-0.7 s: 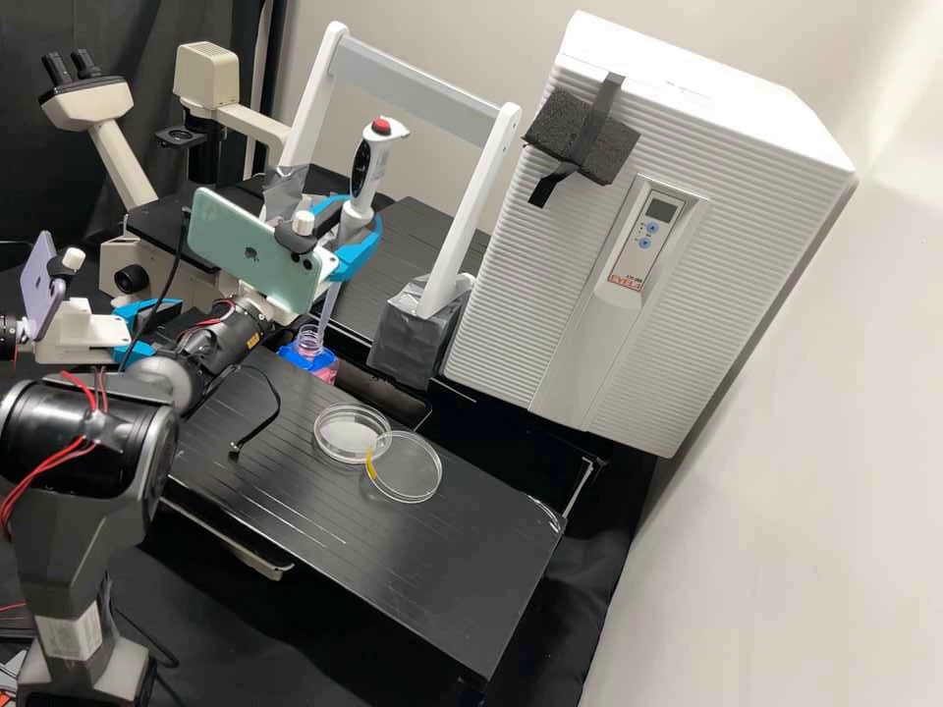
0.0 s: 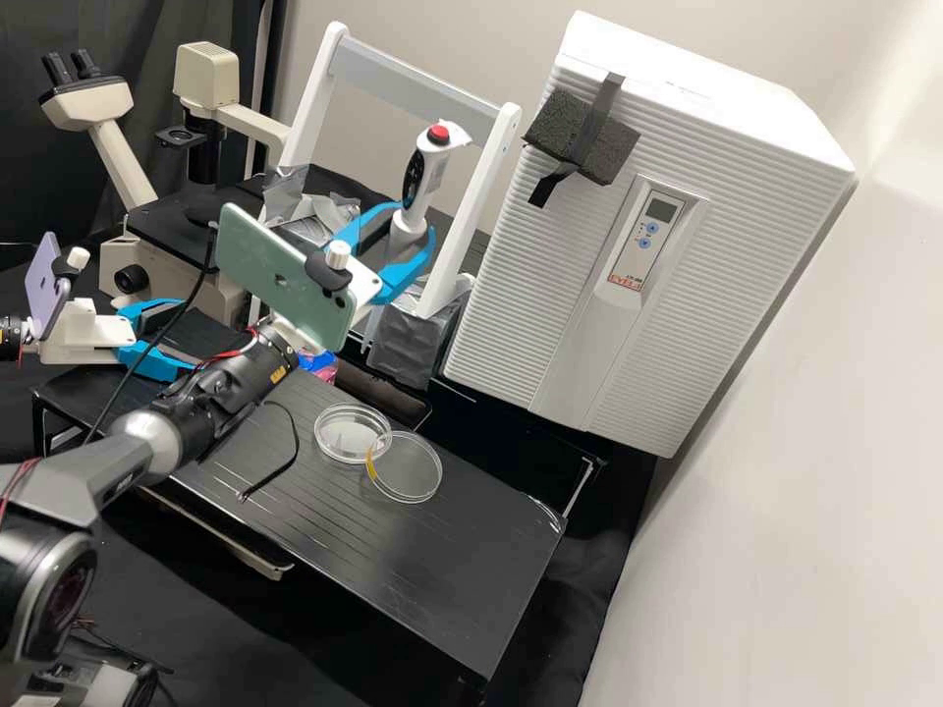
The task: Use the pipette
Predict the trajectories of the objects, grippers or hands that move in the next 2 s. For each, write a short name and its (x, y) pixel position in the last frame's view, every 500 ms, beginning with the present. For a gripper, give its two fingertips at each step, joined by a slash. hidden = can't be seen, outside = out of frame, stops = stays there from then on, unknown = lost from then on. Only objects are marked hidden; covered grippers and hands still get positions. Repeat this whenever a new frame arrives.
white pipette with red button: (408, 225) (415, 269) (404, 262) (398, 258) (391, 255)
robot's left gripper: (188, 374)/(167, 311) (198, 375)/(177, 313) (192, 374)/(171, 314) (175, 380)/(159, 319) (167, 376)/(155, 316)
robot's right gripper: (425, 236)/(391, 209) (434, 285)/(400, 258) (420, 277)/(385, 252) (416, 273)/(381, 249) (409, 270)/(373, 246)

